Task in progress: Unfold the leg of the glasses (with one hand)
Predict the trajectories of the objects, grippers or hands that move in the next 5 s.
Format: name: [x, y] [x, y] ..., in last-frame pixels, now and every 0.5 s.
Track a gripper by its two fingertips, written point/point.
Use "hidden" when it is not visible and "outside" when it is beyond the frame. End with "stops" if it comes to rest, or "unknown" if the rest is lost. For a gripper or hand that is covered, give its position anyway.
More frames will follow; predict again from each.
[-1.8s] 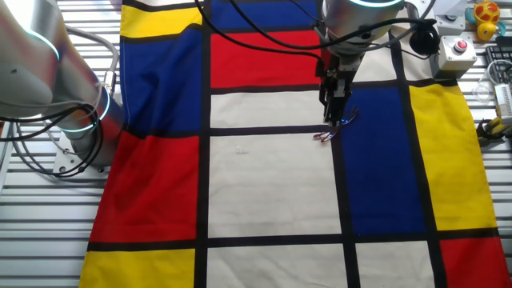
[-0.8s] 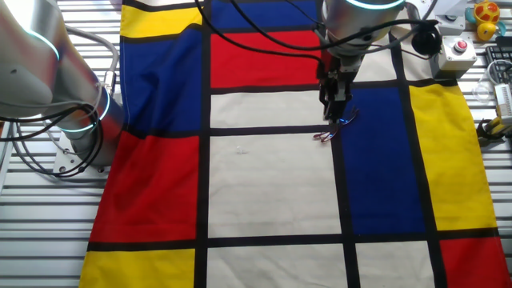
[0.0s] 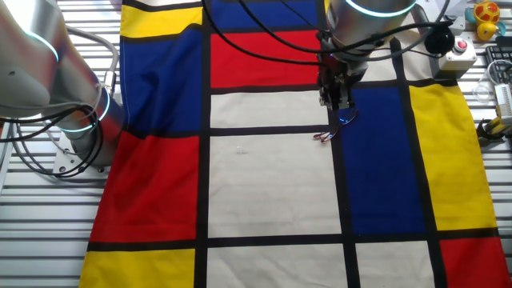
gripper: [324, 103]/[325, 109] [326, 108]/[326, 108] [339, 121]/[339, 121] [350, 125]/[350, 125] [348, 124]/[348, 124] [347, 121]/[347, 121] [347, 121]/[347, 121] [347, 121]/[347, 121] [347, 122]/[347, 122] [346, 122]/[346, 122] [343, 125]/[343, 125]

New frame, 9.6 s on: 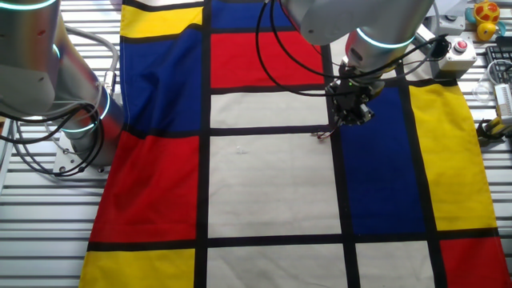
gripper: [340, 126]/[340, 126] [339, 124]/[340, 125] [339, 123]/[339, 124] [340, 123]/[340, 124] [339, 123]/[340, 123] [340, 122]/[340, 122] [341, 121]/[341, 122] [342, 120]/[342, 121] [342, 121]/[342, 121] [343, 119]/[343, 119] [344, 117]/[344, 117]

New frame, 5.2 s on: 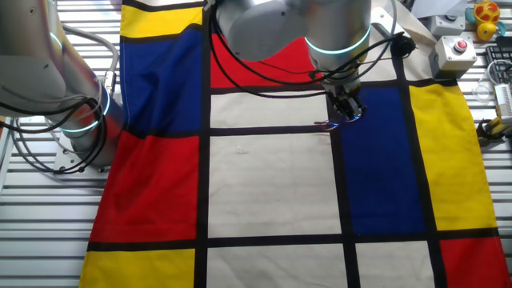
gripper: [343, 116]/[343, 116] [343, 115]/[343, 115] [343, 115]/[343, 115] [341, 111]/[346, 117] [345, 106]/[350, 112] [349, 104]/[353, 110] [350, 107]/[351, 107] stops

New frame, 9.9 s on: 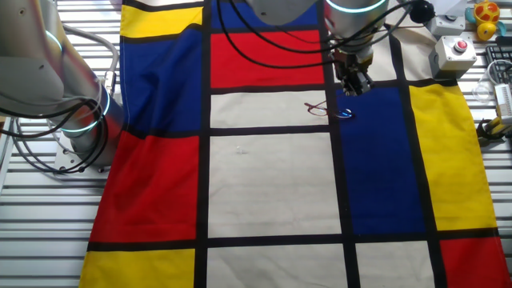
gripper: [349, 96]/[349, 96] [348, 92]/[348, 92] [348, 90]/[348, 91] [346, 88]/[350, 93] [346, 87]/[351, 94] [350, 91]/[355, 97] [352, 97]/[355, 104] [347, 102]/[350, 109] [343, 105]/[345, 112] [338, 108]/[338, 115] [331, 107]/[331, 115]

